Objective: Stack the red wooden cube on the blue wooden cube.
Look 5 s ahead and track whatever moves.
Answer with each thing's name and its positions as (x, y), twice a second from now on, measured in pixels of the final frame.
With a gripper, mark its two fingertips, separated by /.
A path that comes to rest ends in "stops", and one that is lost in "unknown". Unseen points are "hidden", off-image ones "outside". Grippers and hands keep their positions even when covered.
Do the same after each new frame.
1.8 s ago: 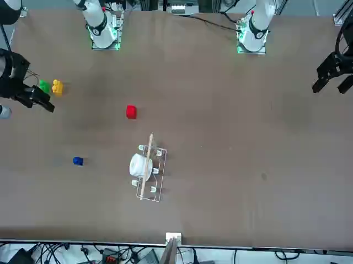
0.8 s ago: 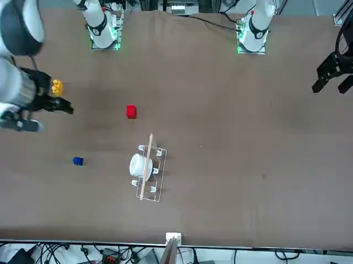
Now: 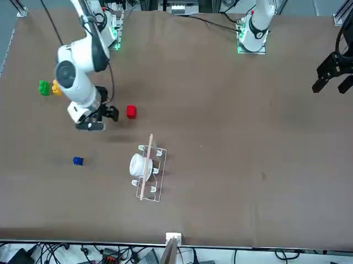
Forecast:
red wooden cube: (131, 112) (131, 112) (131, 112) (131, 112) (131, 112) (131, 113) (126, 117) (110, 125) (85, 134) (70, 144) (68, 150)
left gripper: (116, 119)/(103, 119) (129, 115)/(116, 116) (136, 112)/(124, 113) (137, 111)/(126, 112) (138, 111)/(127, 113) (137, 112)/(127, 113) (133, 116)/(122, 117) (117, 122)/(105, 125) (92, 130)/(79, 136) (77, 139)/(63, 145) (75, 145)/(62, 152)

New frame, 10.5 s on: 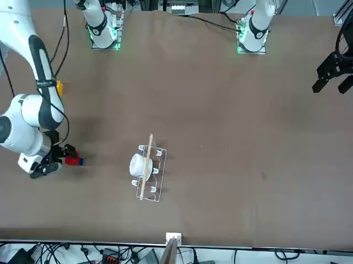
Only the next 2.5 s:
left gripper: (76, 157)/(61, 166) (63, 146)/(46, 153) (53, 130)/(33, 134) (46, 114)/(23, 116) (45, 109)/(21, 109) (45, 102)/(44, 104)

